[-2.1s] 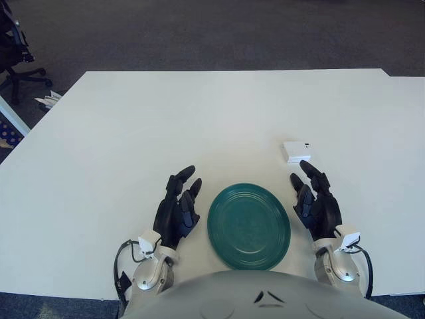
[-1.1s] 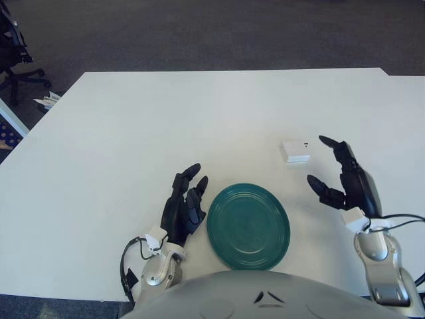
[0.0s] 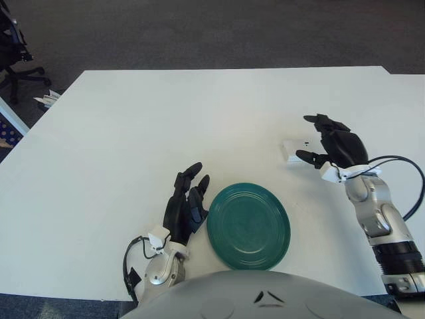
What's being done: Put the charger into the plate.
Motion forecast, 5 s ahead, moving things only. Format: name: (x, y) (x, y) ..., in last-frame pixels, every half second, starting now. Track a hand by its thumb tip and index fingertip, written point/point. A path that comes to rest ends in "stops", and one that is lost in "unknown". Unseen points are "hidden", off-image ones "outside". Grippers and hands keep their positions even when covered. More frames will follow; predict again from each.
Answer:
left robot hand: (193, 189)/(201, 163) (194, 189)/(201, 163) (195, 187)/(202, 163) (195, 187)/(202, 162) (193, 187)/(201, 162) (190, 186)/(200, 162) (186, 189)/(201, 164) (183, 192)/(203, 167) (181, 194)/(204, 169) (179, 195)/(202, 169) (175, 195)/(199, 169)
right robot hand: (296, 153)/(304, 117) (289, 156)/(294, 124) (286, 158)/(290, 126) (283, 160)/(289, 130) (286, 162)/(289, 132) (289, 163)/(289, 135) (298, 166)/(293, 138) (307, 167)/(296, 141) (308, 166)/(296, 141) (299, 163)/(291, 139) (295, 162)/(290, 138)

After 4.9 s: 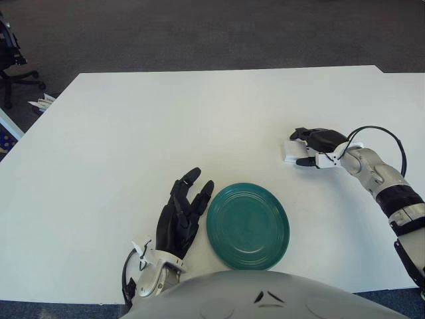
white charger: (297, 152) (296, 150) (296, 149) (297, 147) (301, 145) (305, 143) (309, 141) (313, 140) (312, 140) (306, 127) (305, 112)
left robot hand: (175, 195)/(199, 169) (171, 195)/(197, 169) (171, 194)/(197, 168) (171, 193)/(197, 166) (169, 194)/(196, 166) (167, 196)/(195, 165) (165, 197)/(194, 165) (164, 196)/(193, 164) stops
right robot hand: (296, 162)/(290, 138) (292, 160)/(289, 136) (291, 161)/(289, 135) (291, 159)/(289, 133) (295, 157)/(294, 132) (300, 155)/(299, 131) (305, 154)/(304, 129) (307, 154)/(308, 129) (306, 153)/(309, 129) (299, 141)/(303, 115) (297, 127)/(299, 99)

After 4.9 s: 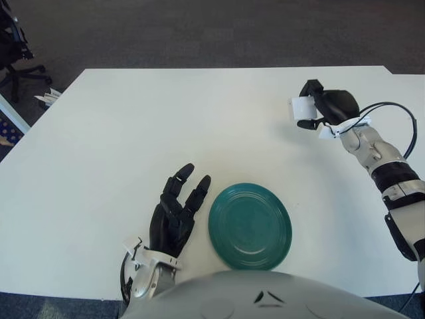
white charger: (306, 108) (299, 126) (291, 144) (279, 162) (268, 180) (258, 199) (249, 214) (249, 219) (250, 217) (248, 220) (250, 225)
right robot hand: (297, 124)/(301, 96) (294, 142)/(292, 113) (290, 161)/(280, 131) (283, 179)/(266, 147) (276, 197)/(252, 163) (270, 216)/(240, 181) (265, 230)/(231, 197) (265, 235)/(230, 203) (264, 233)/(231, 201) (263, 234)/(231, 203) (264, 240)/(232, 207)

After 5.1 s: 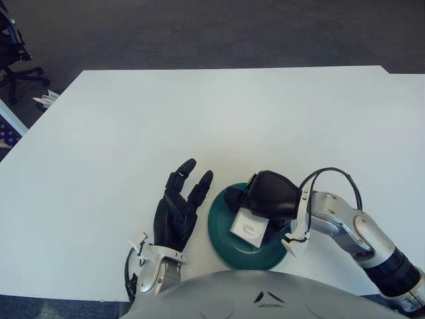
white charger: (250, 226) (256, 232) (259, 231) (254, 230) stops
left robot hand: (167, 190)/(195, 159) (167, 190)/(195, 160) (167, 190)/(195, 160) (167, 189)/(193, 162) (166, 188)/(190, 163) (169, 188)/(187, 164) (178, 194)/(192, 165) (177, 200)/(191, 168) (174, 203)/(188, 170) stops
right robot hand: (264, 241)/(233, 209) (270, 249)/(236, 213) (275, 247)/(238, 214) (271, 242)/(230, 205) (269, 234)/(226, 193) (267, 215)/(232, 167) (296, 187)/(274, 142) (322, 183)/(307, 149) (317, 190)/(303, 158) (307, 194)/(297, 164) (304, 194)/(294, 165)

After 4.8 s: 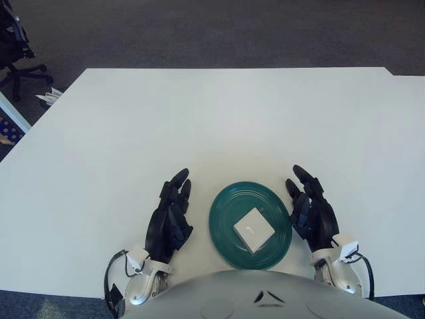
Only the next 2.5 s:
left robot hand: (173, 206)/(187, 169) (179, 207)/(192, 169) (178, 202)/(190, 164) (182, 201)/(193, 163) (189, 201)/(201, 165) (190, 201)/(201, 165)
right robot hand: (303, 195)/(294, 166) (305, 193)/(295, 163) (314, 191)/(306, 161) (319, 188)/(311, 160) stops

